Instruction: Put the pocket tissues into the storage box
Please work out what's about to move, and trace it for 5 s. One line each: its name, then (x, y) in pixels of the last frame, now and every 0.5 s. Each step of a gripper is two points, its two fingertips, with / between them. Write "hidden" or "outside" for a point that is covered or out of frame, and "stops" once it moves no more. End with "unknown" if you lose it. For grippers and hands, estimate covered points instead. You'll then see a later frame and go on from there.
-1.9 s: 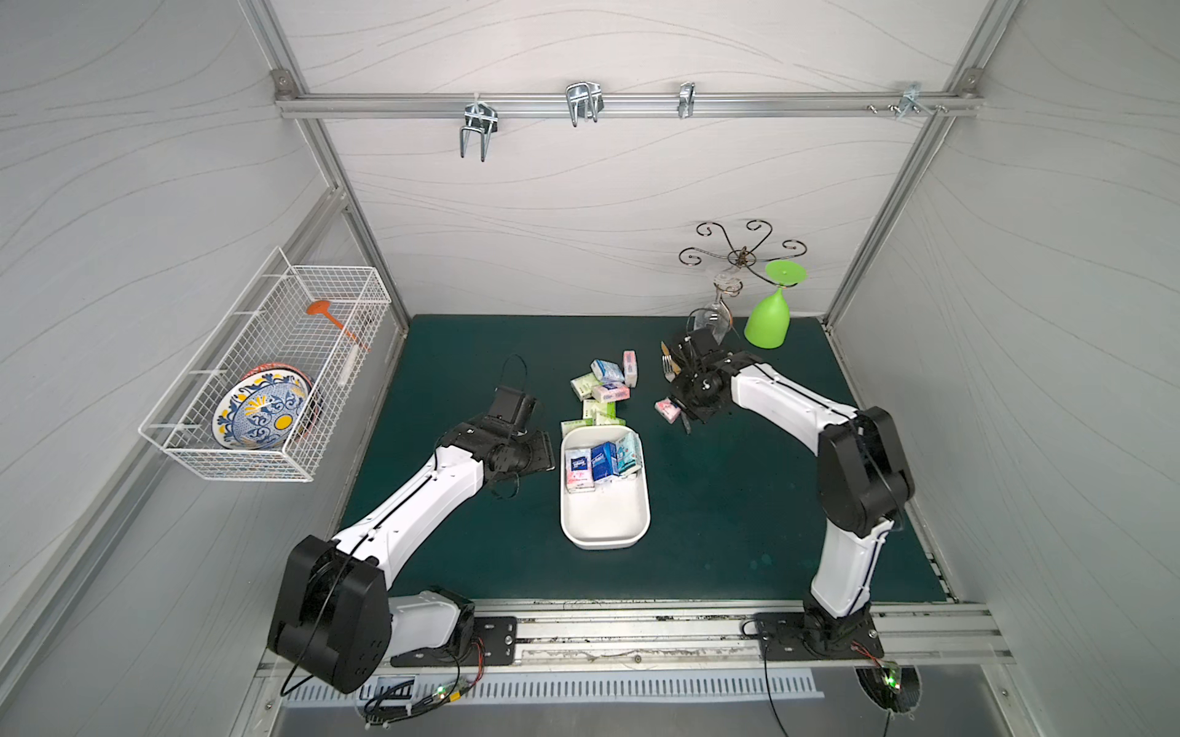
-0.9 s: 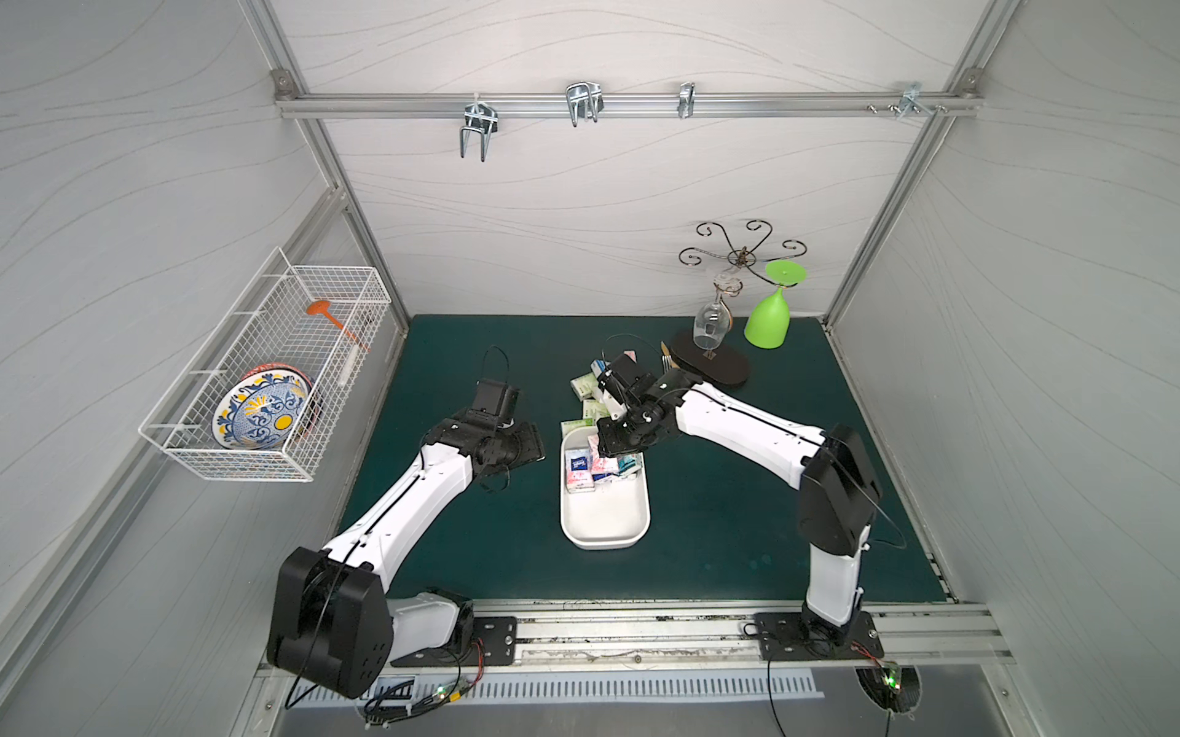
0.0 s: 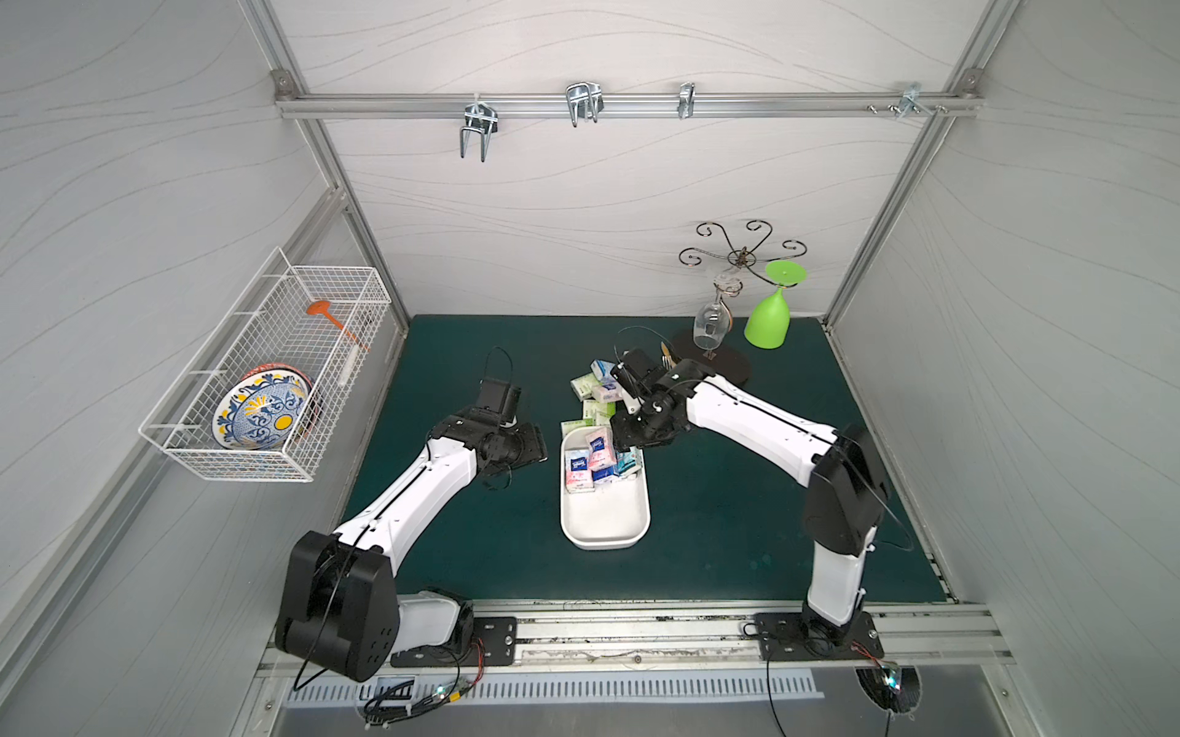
white storage box: (605, 488) (605, 488) (607, 488) (621, 486) (671, 472) (691, 466) stops
pink tissue pack: (599, 450) (599, 450) (601, 450) (614, 450) (664, 437) (686, 431) stops
pink and white tissue pack: (579, 468) (579, 468) (579, 468) (592, 470) (642, 455) (664, 448) stops
teal tissue pack: (627, 453) (627, 453) (627, 453) (638, 448) (690, 439) (712, 433) stops
robot's left gripper: (516, 458)/(544, 448) (517, 456)/(545, 445) (513, 457)/(542, 446) (511, 456)/(540, 446) (521, 442)/(550, 432) (546, 415)/(574, 406) (566, 420)/(592, 414) (566, 440)/(593, 433) (563, 438)/(595, 435) (562, 437)/(595, 446) (570, 441)/(589, 446)
robot's right gripper: (614, 447)/(641, 443) (633, 488)/(660, 483) (641, 491)/(651, 489) (660, 482)/(664, 482) (706, 475)/(710, 475) (727, 473)/(732, 473) (724, 460)/(755, 463) (729, 448)/(762, 453) (725, 452)/(764, 459) stops

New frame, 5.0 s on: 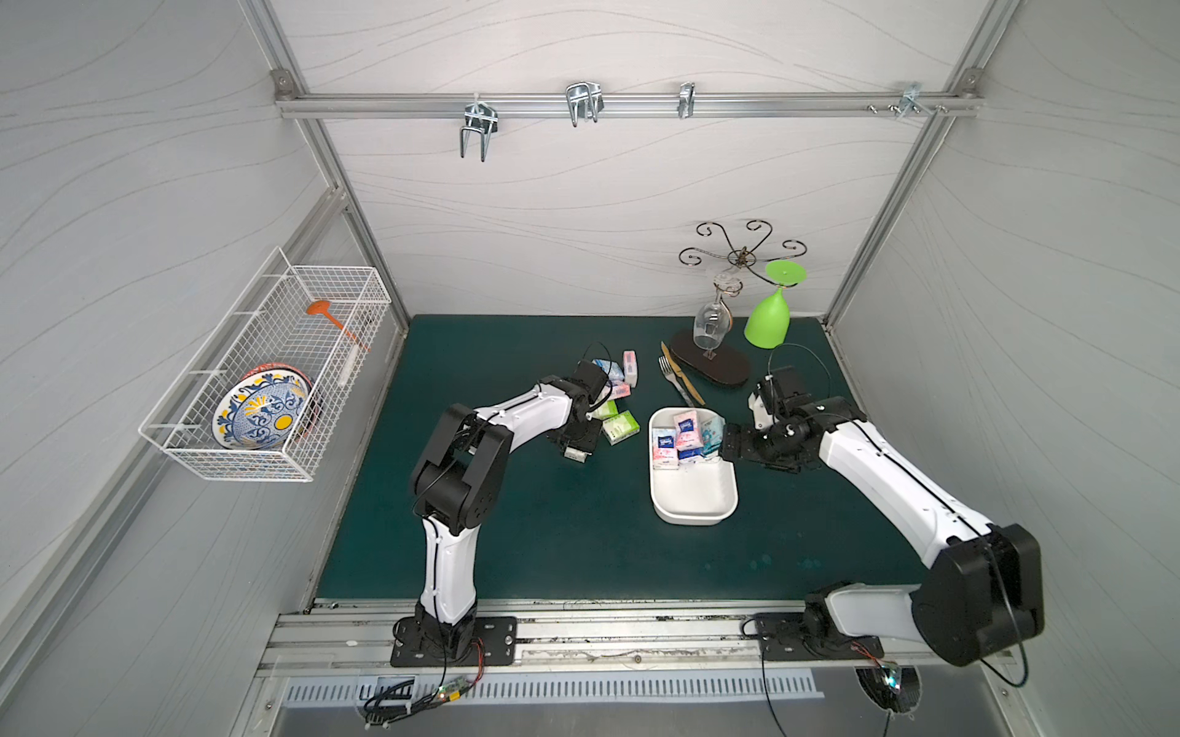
green tissue pack: (579, 446) (610, 462) (642, 478) (665, 483) stops
robot's left gripper: (570, 441)/(589, 446) (574, 441)/(594, 442) (627, 477)/(649, 477) (658, 479)/(681, 478) (655, 481)/(685, 479) (647, 456)/(681, 456) (602, 415)/(632, 421) (609, 420)/(632, 433) (607, 418)/(630, 432) stops

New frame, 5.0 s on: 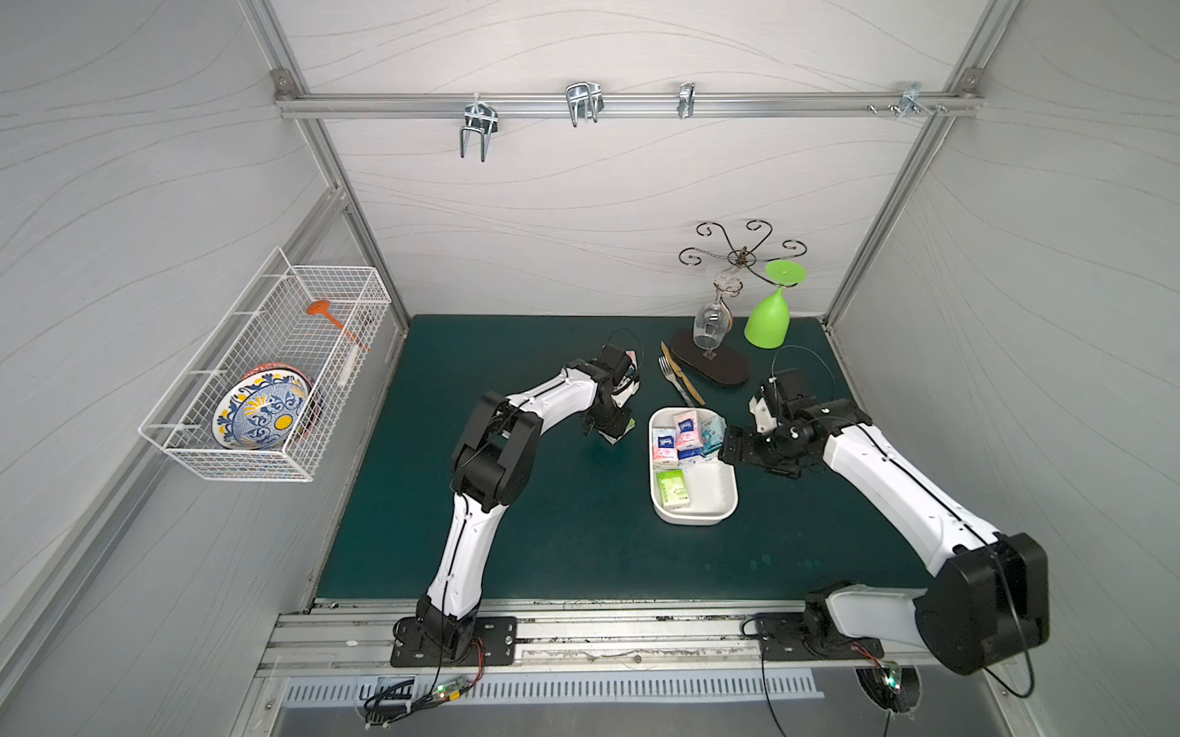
green tissue pack: (618, 427) (603, 422) (651, 483) (669, 480) stops
robot's left gripper: (607, 425)/(622, 433) (597, 420)/(617, 421) (638, 479)/(659, 477) (656, 479)/(679, 477) (659, 483)/(687, 481) (654, 470)/(687, 467) (590, 414)/(621, 409) (568, 419)/(589, 399) (579, 411)/(591, 387) (585, 418)/(595, 395) (590, 412)/(594, 403)

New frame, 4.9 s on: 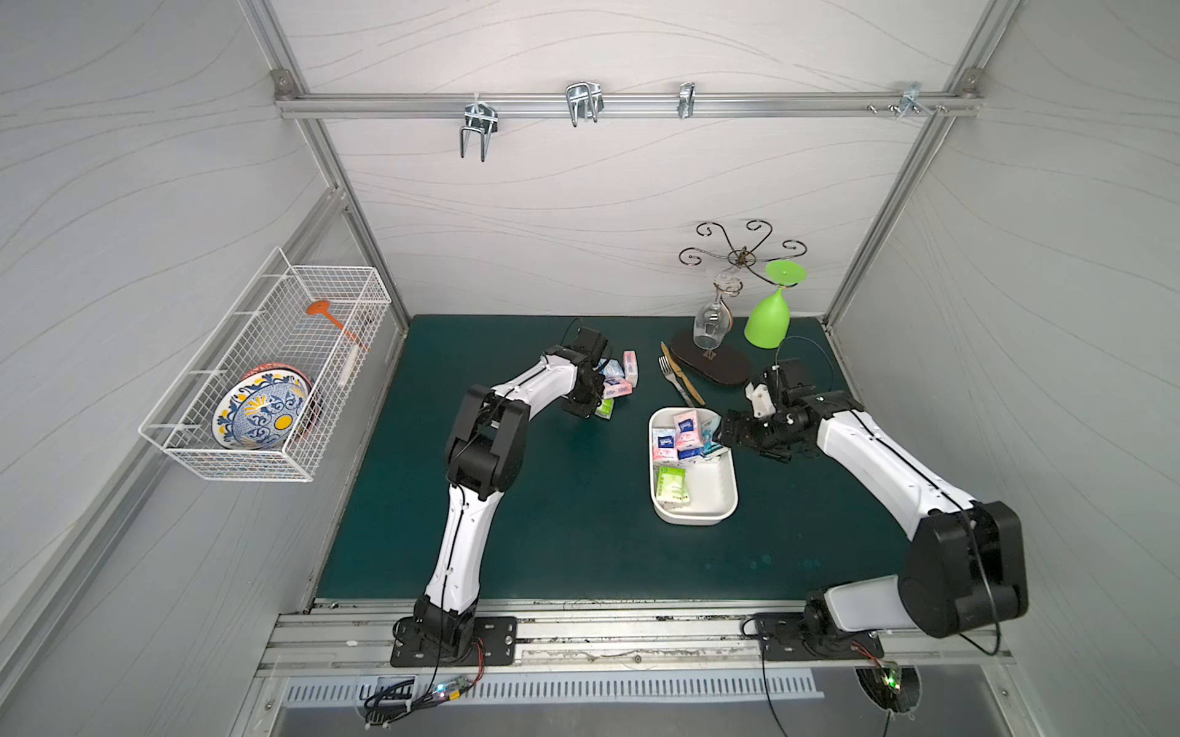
green tissue pack: (601, 407) (586, 431) (644, 459) (695, 482) stops
robot's left gripper: (591, 410)/(594, 401) (574, 431)/(581, 422) (624, 449)/(636, 445) (694, 473)/(707, 474) (688, 475)/(705, 476) (682, 468)/(708, 468) (635, 407)/(660, 403) (594, 389)/(617, 388) (602, 378)/(622, 383) (603, 388)/(622, 393) (595, 404)/(629, 408)
robot's right gripper: (714, 438)/(753, 450) (713, 436)/(751, 449) (713, 442)/(751, 457) (726, 451)/(764, 469) (736, 451)/(775, 470) (736, 451)/(774, 470) (731, 445)/(769, 463) (725, 443)/(763, 461) stops

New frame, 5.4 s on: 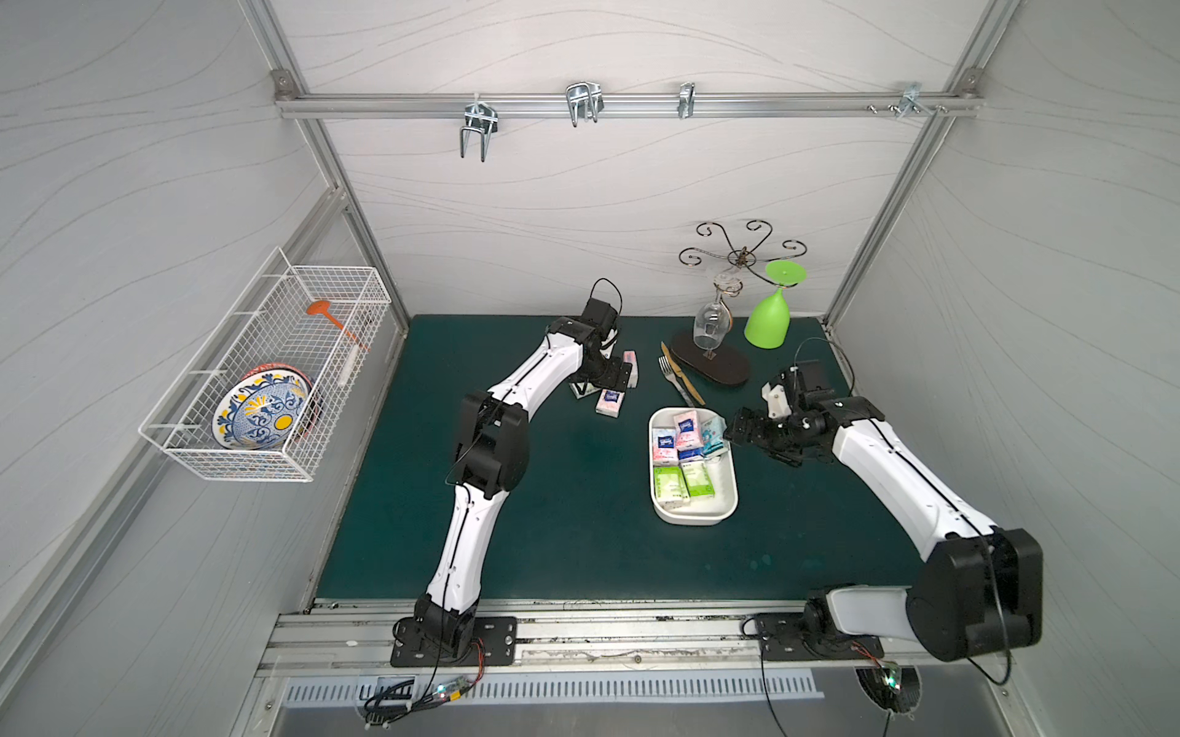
pink tissue pack: (610, 402) (610, 402) (608, 404) (604, 408) (624, 441) (673, 473) (690, 476) (696, 477) stops
robot's left gripper: (589, 380)/(627, 388) (598, 393)/(629, 401) (598, 398)/(626, 404) (601, 402)/(617, 406) (615, 430)/(633, 430) (677, 473)/(697, 470) (681, 475)/(702, 470) (676, 480)/(707, 472) (639, 431)/(687, 426) (572, 387)/(610, 382) (575, 358)/(604, 345)

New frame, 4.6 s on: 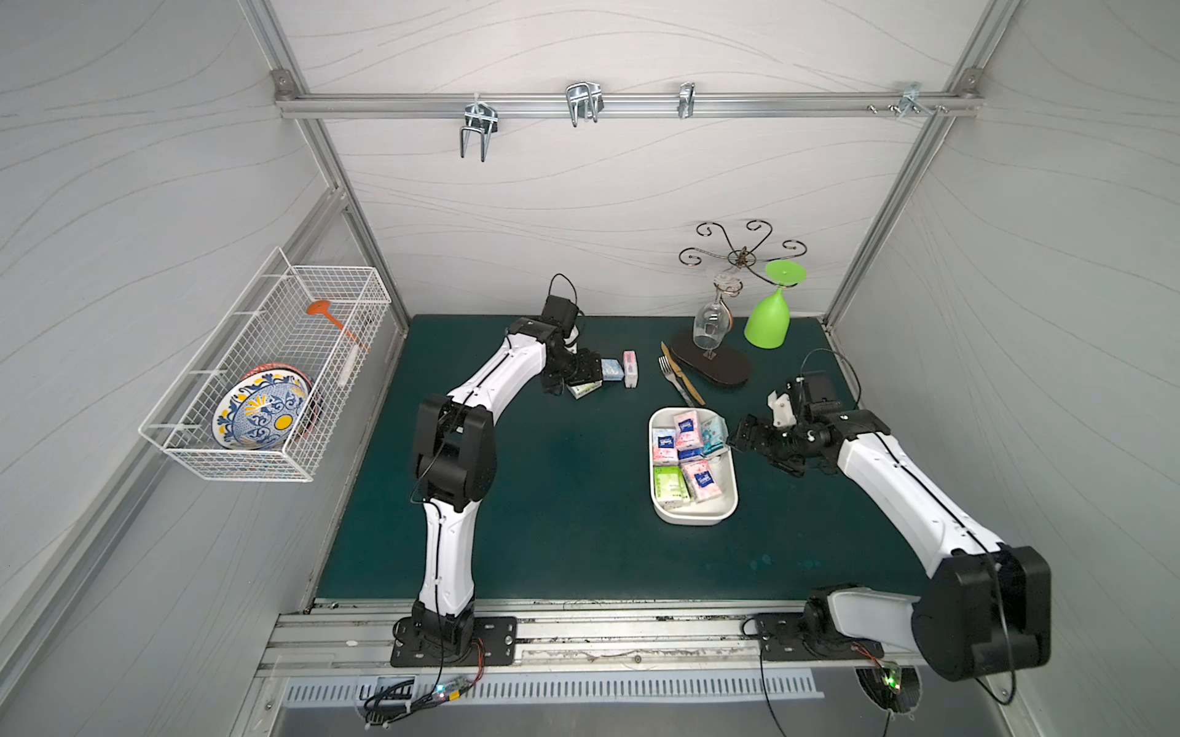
light blue tissue pack: (607, 370) (607, 370) (608, 370) (610, 370) (608, 380) (605, 397) (636, 416) (640, 420) (658, 422) (678, 460) (679, 474)
robot's left gripper: (568, 386)/(603, 378) (577, 355)/(605, 342) (583, 369)/(607, 356) (599, 366)/(604, 362) (578, 369)/(583, 366) (582, 384)/(586, 380) (622, 410)/(625, 407) (627, 414)/(631, 411) (612, 428)/(639, 412) (570, 403)/(602, 391) (547, 400)/(579, 384)
robot's right gripper: (728, 441)/(766, 460) (726, 441)/(765, 458) (727, 441)/(766, 457) (729, 442)/(768, 457) (721, 430)/(759, 444) (670, 404)/(691, 422) (641, 418)/(653, 433) (645, 421)/(651, 429) (663, 425)/(667, 430) (693, 469)/(699, 473) (675, 475)/(684, 478)

